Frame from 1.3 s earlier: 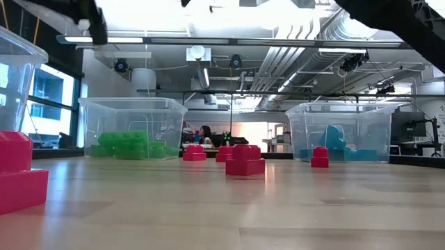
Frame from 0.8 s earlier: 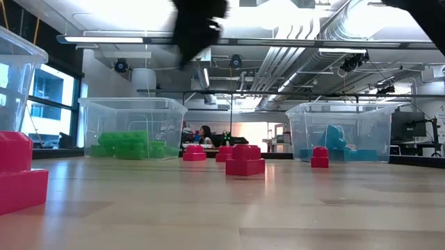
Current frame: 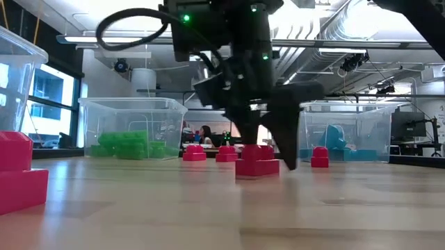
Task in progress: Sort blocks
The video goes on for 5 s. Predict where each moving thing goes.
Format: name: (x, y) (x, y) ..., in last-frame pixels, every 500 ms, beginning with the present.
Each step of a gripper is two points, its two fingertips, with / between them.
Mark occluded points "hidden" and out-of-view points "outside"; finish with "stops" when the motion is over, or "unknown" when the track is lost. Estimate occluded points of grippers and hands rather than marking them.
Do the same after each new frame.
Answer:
red block: (257, 161) (219, 119) (180, 76) (139, 39) (88, 20) (46, 5) (39, 1) hidden (6, 4) hidden hidden
robot's right gripper: (276, 160)/(255, 155) (263, 170)/(251, 165) (246, 151)/(245, 151) (118, 20)/(118, 20) outside (53, 4)/(53, 4) outside outside outside outside/(22, 6) (180, 41)/(184, 56)

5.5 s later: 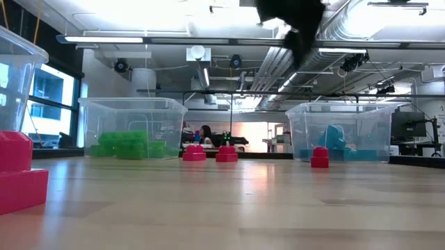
robot's left gripper: outside (158, 18)/outside (114, 67)/(133, 48) (39, 70)/(85, 55) outside/(8, 107) outside/(23, 178) (57, 179)/(64, 183) (145, 113)/(145, 113) (128, 4)/outside (105, 41)/outside (88, 169)/outside
robot's right gripper: (294, 57)/(289, 69) (358, 48)/(366, 71) (362, 82)/(370, 104) (367, 86)/(369, 106) (366, 85)/(367, 106) (365, 85)/(367, 106) (365, 85)/(367, 106) (363, 84)/(369, 107) (344, 82)/(359, 104) stops

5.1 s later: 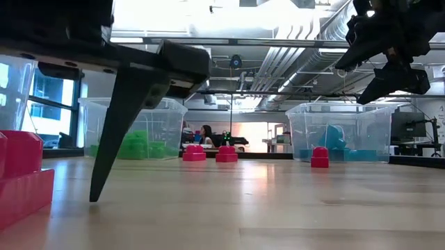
red block: (15, 180) (93, 136) hidden hidden hidden hidden hidden hidden hidden hidden hidden
robot's left gripper: (83, 181)/outside (66, 172)/(24, 173) (183, 10)/(179, 5) outside outside outside outside outside outside outside outside
robot's right gripper: (346, 82)/(359, 104) (346, 82)/(359, 104) (344, 82)/(357, 104) (345, 82)/(358, 104) (348, 77)/(361, 101) outside outside outside outside (411, 18)/(412, 19) outside

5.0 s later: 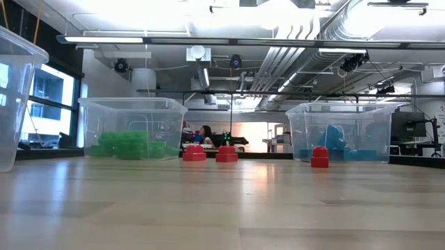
red block: hidden hidden hidden hidden hidden (412, 35) (232, 15) (88, 4) (32, 9) hidden hidden
robot's right gripper: outside outside outside outside outside outside outside/(182, 3) outside outside outside/(6, 18) (61, 1)/(88, 22)

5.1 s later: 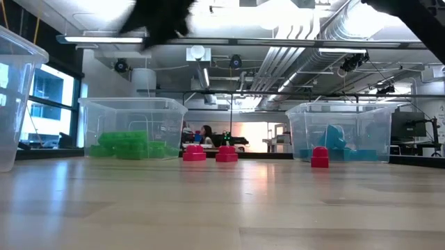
red block: (227, 154) (227, 154) (227, 154) (227, 154) (227, 154) (226, 154) (225, 154) (222, 105) (175, 29) hidden hidden
robot's left gripper: outside outside outside (218, 123)/(234, 117) (218, 137)/(233, 135) (216, 148)/(231, 146) (215, 155)/(225, 156) (215, 125)/(219, 125) (186, 14)/(186, 8) outside outside
robot's right gripper: (111, 33)/(128, 46) (282, 121)/(279, 116) (376, 85)/(398, 99) (351, 57)/(364, 74) (336, 55)/(353, 72) (322, 48)/(341, 68) (317, 51)/(337, 69) (317, 51)/(336, 69) (276, 43)/(292, 59) (267, 58)/(282, 69) (267, 59)/(279, 70)

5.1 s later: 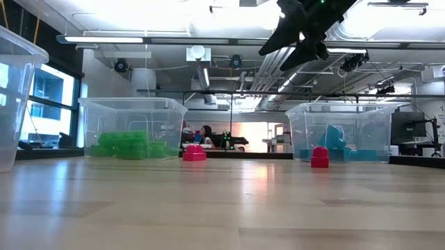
red block: (320, 158) (320, 158) (320, 158) (320, 158) (312, 158) (293, 158) (256, 158) (242, 158) (237, 158) stops
robot's left gripper: outside (63, 4)/outside (234, 102)/(247, 82) (221, 80)/(225, 59) (226, 100)/(235, 91) (241, 114)/(252, 108) (229, 129)/(238, 126) (203, 144)/(199, 145) (193, 147)/(186, 150) (194, 147)/(184, 149) (216, 134)/(208, 135)
robot's right gripper: (267, 59)/(279, 71) (268, 46)/(278, 64) (301, 28)/(316, 49) (363, 134)/(364, 134) (351, 162)/(351, 162) (317, 167)/(317, 167) (275, 164)/(275, 164) (254, 140)/(254, 140) (240, 157)/(240, 157) (226, 149)/(226, 149) (241, 101)/(241, 101)

